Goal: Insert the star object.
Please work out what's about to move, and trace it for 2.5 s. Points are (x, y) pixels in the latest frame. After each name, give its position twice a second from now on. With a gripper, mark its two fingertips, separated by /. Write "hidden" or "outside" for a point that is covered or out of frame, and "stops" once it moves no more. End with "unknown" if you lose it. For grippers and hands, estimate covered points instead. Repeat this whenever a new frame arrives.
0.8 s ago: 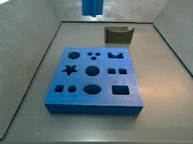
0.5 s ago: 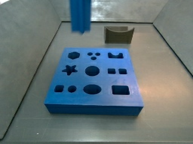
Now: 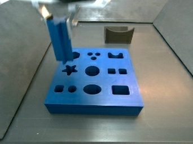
blue star peg: (61, 40) (62, 50) (65, 54) (67, 59) (66, 65) (65, 70)
robot gripper: (51, 37)/(70, 37) (53, 49)/(71, 50) (56, 54)/(75, 54) (58, 61)/(77, 60) (58, 66)/(75, 65) (57, 71)/(73, 70)

